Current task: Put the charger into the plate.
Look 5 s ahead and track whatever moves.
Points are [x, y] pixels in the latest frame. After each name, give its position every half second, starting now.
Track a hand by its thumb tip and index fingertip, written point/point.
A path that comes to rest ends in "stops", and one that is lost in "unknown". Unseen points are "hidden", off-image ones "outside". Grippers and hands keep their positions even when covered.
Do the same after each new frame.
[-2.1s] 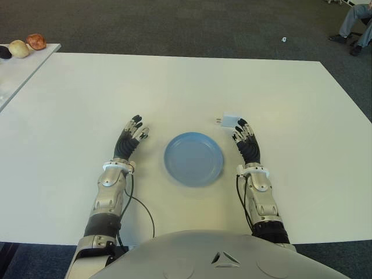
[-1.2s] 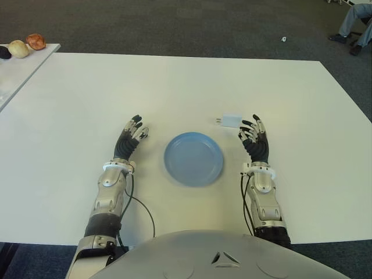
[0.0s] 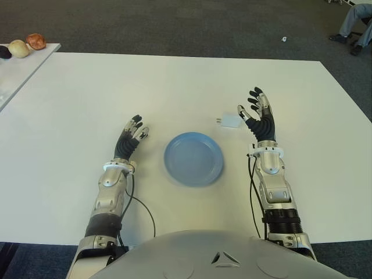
left robot hand: [147, 128]/[138, 116] [146, 129]/[138, 117] [146, 131]/[138, 118] [146, 131]/[138, 119] [147, 133]/[139, 119] [147, 133]/[139, 120] [147, 134]/[139, 120] [146, 134]/[139, 121] stops
right robot hand: [239, 106]/[256, 88] [226, 108]/[238, 89] [222, 114]/[231, 97] [219, 120]/[226, 102] [218, 121]/[224, 103] [218, 121]/[223, 102] [219, 122]/[223, 104] [219, 124]/[223, 105] [220, 125]/[223, 106] [221, 126]/[224, 108] [223, 128]/[228, 112]

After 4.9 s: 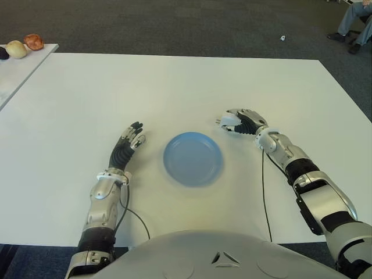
white charger: [230, 121] [230, 123] [231, 123] [231, 124] [230, 126] [227, 128] [227, 129] [227, 129] [227, 129] [227, 128] [229, 122]
left robot hand: [144, 136]/[139, 123] [144, 136]/[140, 124] [143, 137]/[139, 125] [143, 137]/[141, 126] [142, 137]/[144, 128] [143, 138]/[146, 131] stops
right robot hand: [222, 127]/[227, 112] [226, 132]/[232, 115] [226, 134]/[235, 115] [225, 136]/[235, 115] [224, 136]/[235, 117] [222, 139]/[233, 120] [221, 140]/[232, 121] [221, 140]/[232, 121] [220, 140]/[232, 121] [220, 137]/[235, 120] [220, 129]/[237, 114]

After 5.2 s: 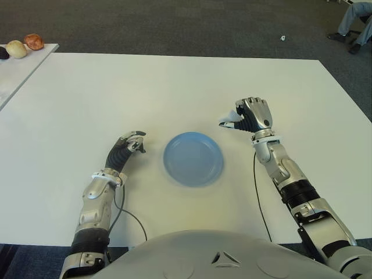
white charger: [231, 119] [230, 118] [229, 116] [228, 115] [212, 120] [203, 123] [197, 127] [195, 133] [190, 140] [183, 141] [183, 141]
right robot hand: [219, 124]/[238, 110] [218, 123]/[237, 109] [217, 122]/[237, 108] [216, 121]/[236, 107] [200, 126]/[221, 111] [191, 130]/[211, 114] [186, 134]/[205, 117] [183, 138]/[200, 120] [182, 140]/[193, 116] [180, 138]/[188, 107] [182, 135]/[189, 103]

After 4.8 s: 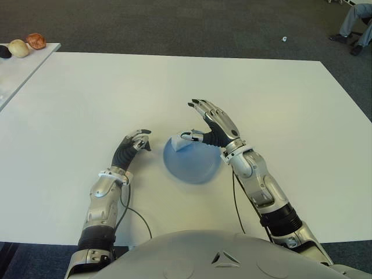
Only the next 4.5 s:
left robot hand: [147, 137]/[151, 132] [147, 137]/[151, 132] [147, 137]/[151, 132] [146, 137]/[151, 132] [145, 136]/[149, 131] [145, 136]/[146, 127] [145, 135]/[142, 121] [146, 133]/[142, 119] [147, 131]/[142, 117] [149, 128]/[143, 114]
right robot hand: [181, 135]/[188, 104] [183, 134]/[191, 101] [195, 122]/[209, 90] [214, 111]/[234, 86] [222, 114]/[243, 93] [223, 121]/[242, 105] [224, 127]/[238, 114] stops

